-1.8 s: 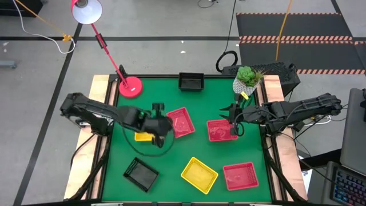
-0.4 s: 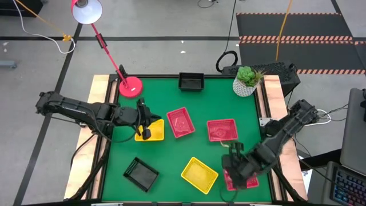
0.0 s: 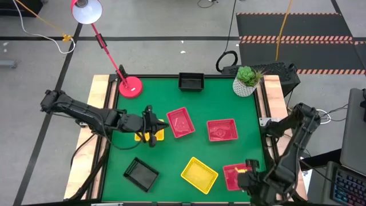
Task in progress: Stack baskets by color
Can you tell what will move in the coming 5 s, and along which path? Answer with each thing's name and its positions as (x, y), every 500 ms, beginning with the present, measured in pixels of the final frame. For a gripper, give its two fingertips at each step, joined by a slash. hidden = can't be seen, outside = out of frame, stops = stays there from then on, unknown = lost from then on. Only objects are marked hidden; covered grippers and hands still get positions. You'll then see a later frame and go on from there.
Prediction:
pink plastic basket: (240, 176) (240, 176) (240, 176) (240, 176) (240, 176) (240, 176) (239, 175) (238, 172) (231, 157) (224, 141) (220, 129)
robot's left gripper: (169, 125)/(169, 126) (173, 131)/(173, 132) (173, 135)/(173, 136) stops
robot's right gripper: (246, 190)/(245, 185) (248, 197)/(247, 189) (244, 195)/(242, 187) (243, 190)/(241, 183) (242, 188)/(242, 184) (245, 188)/(245, 188) (246, 193)/(246, 193) (245, 185)/(245, 185) (243, 167)/(243, 167) (231, 151)/(231, 151) (224, 137)/(224, 137)

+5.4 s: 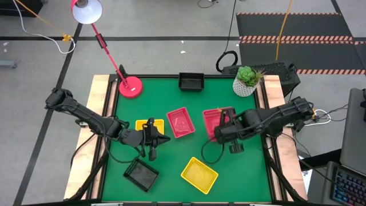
pink plastic basket: (220, 123) (221, 125) (222, 127) (224, 127) stops
robot's left gripper: (170, 139)/(170, 140) (170, 140)/(170, 141) (170, 140)/(170, 141) (170, 140)/(170, 141) (170, 140)/(170, 141) (170, 140)/(170, 141) (170, 140)/(170, 141) (170, 139)/(170, 140) (170, 139)/(170, 140) (172, 132)/(172, 133) (171, 133)/(171, 134)
robot's right gripper: (225, 130)/(225, 130) (233, 127)/(233, 127) (226, 134)/(226, 134) (226, 135)/(226, 134) (228, 136)/(228, 136) (227, 137)/(227, 136) (226, 138)/(226, 134) (224, 140)/(224, 133) (222, 147)/(224, 139) (227, 148)/(228, 140) (223, 145)/(223, 136)

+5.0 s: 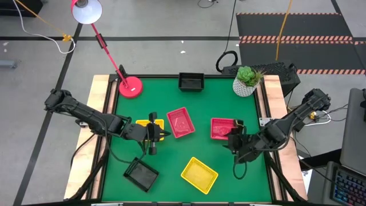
black plastic basket: (141, 175) (141, 175) (141, 175) (141, 175) (141, 175) (141, 175) (141, 174) (147, 169) (163, 141) (178, 112) (179, 104)
robot's left gripper: (171, 133)/(171, 134) (170, 129)/(169, 134) (156, 150)/(155, 156) (143, 174)/(142, 179) (138, 182)/(136, 187) (137, 183)/(135, 188) (137, 183)/(136, 185) (142, 181)/(142, 181) (163, 154)/(163, 154) (179, 120)/(179, 120) (179, 114)/(179, 114)
robot's right gripper: (223, 145)/(223, 136) (221, 143)/(220, 134) (214, 133)/(214, 125) (214, 132)/(214, 124) (212, 126)/(212, 117) (212, 126)/(212, 118) (212, 126)/(212, 117) (212, 126)/(212, 117) (213, 125)/(214, 117) (196, 124)/(198, 115) (188, 117)/(190, 111)

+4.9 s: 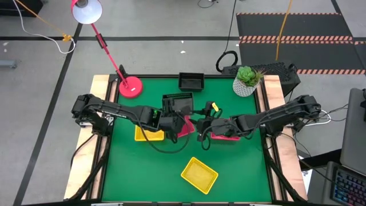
black plastic basket: (178, 105) (184, 103) (184, 104) (185, 105) (185, 104) (186, 93) (191, 78) stops
robot's left gripper: (179, 114)/(179, 115) (185, 114)/(185, 114) (186, 115)/(186, 115) (187, 117)/(187, 117) (188, 114)/(188, 120) (169, 110)/(171, 118) (152, 100)/(153, 102) (155, 100)/(156, 102) stops
robot's right gripper: (189, 118)/(191, 110) (188, 114)/(189, 110) (189, 112)/(190, 112) (190, 113)/(190, 111) (190, 112)/(190, 112) (190, 103)/(190, 103) (194, 85)/(194, 85) stops

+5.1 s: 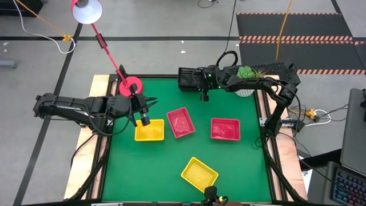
robot's right gripper: (194, 85)/(194, 85) (194, 85)/(194, 85) (194, 86)/(194, 84) (193, 86)/(194, 82) (189, 93)/(190, 88) (185, 111)/(184, 106) (189, 119)/(188, 114) (189, 128)/(187, 123) (189, 124)/(186, 119) (191, 123)/(188, 120) (184, 127)/(182, 123)

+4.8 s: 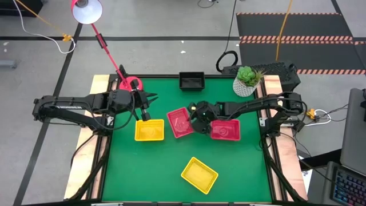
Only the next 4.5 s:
pink plastic basket: (181, 122) (181, 122) (181, 122) (180, 121) (178, 119) (180, 115) (183, 115) (185, 115) (184, 118) (184, 119)
robot's left gripper: (158, 95)/(158, 97) (158, 95)/(158, 97) (158, 95)/(158, 97) (158, 94)/(158, 97) (158, 94)/(158, 97) (158, 93)/(159, 96) (166, 109)/(166, 116) (177, 118)/(174, 126) (176, 117)/(173, 125) (174, 120)/(173, 122)
robot's right gripper: (188, 124)/(185, 120) (184, 133)/(182, 128) (182, 134)/(180, 128) (184, 134)/(183, 129) (184, 130)/(184, 130) (184, 125)/(184, 125) (190, 125)/(190, 124) (192, 124)/(192, 124) (192, 128)/(192, 128) (192, 128)/(192, 128)

